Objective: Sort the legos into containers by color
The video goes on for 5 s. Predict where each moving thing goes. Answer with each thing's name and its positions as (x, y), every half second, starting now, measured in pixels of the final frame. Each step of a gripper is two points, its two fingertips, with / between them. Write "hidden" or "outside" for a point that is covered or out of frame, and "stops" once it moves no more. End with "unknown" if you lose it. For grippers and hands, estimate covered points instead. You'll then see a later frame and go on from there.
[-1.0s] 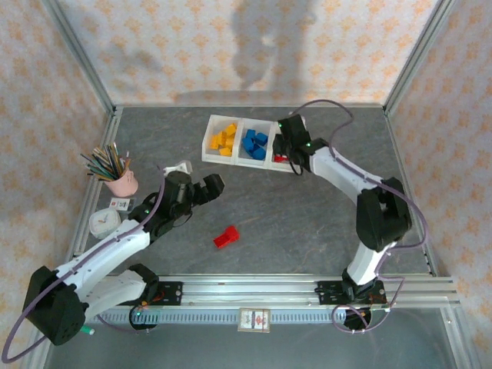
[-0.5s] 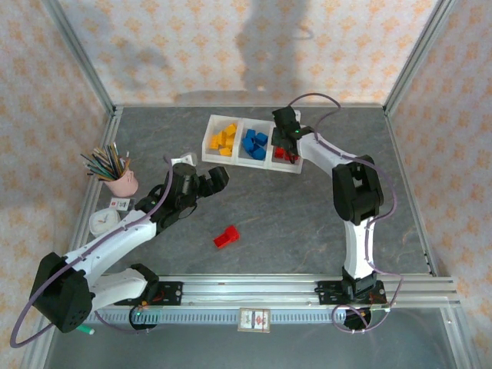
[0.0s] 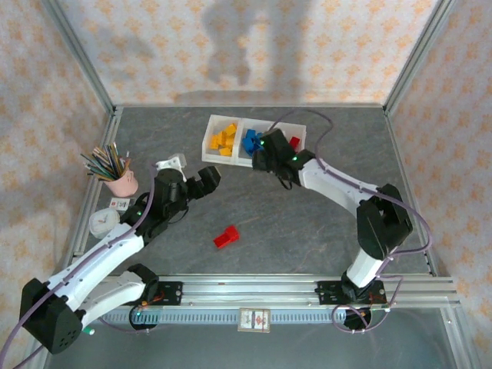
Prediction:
red lego brick: (232, 233) (232, 233) (233, 234) (233, 235) (234, 236) (248, 212) hidden hidden hidden (293, 151) (293, 151)
robot's left gripper: (193, 180)/(215, 170) (179, 202)/(201, 191) (174, 209)/(195, 197) (174, 210)/(196, 198) (175, 210)/(196, 198) (177, 208)/(199, 196) (195, 189)/(216, 179) (202, 181)/(224, 172) (193, 179)/(214, 169) (176, 198)/(197, 186) (166, 209)/(187, 195)
robot's right gripper: (259, 159)/(275, 159) (231, 215)/(251, 210) (222, 229)/(241, 224) (228, 226)/(242, 224) (230, 227)/(239, 225) (238, 209)/(247, 208) (281, 148)/(290, 150) (283, 135)/(295, 138) (262, 149)/(279, 150) (229, 210)/(249, 202) (215, 244)/(235, 231)

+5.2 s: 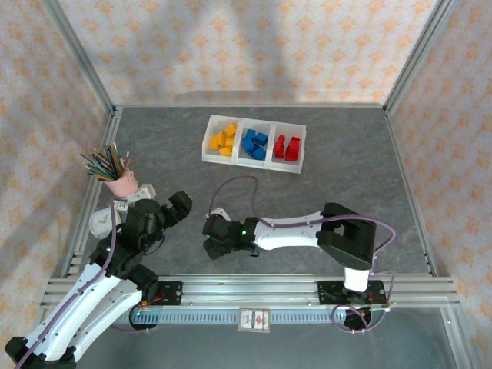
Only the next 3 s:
robot's left gripper: (165, 211)/(186, 196) (165, 211)/(186, 197) (167, 210)/(188, 196) (184, 190)/(206, 178) (191, 180)/(213, 168) (143, 172)/(169, 159) (131, 184)/(158, 174)
robot's right gripper: (212, 246)/(231, 233) (216, 242)/(228, 235) (221, 223)/(232, 218) (266, 147)/(278, 149) (276, 140)/(294, 142) (341, 142)/(366, 157) (341, 165)/(366, 176)

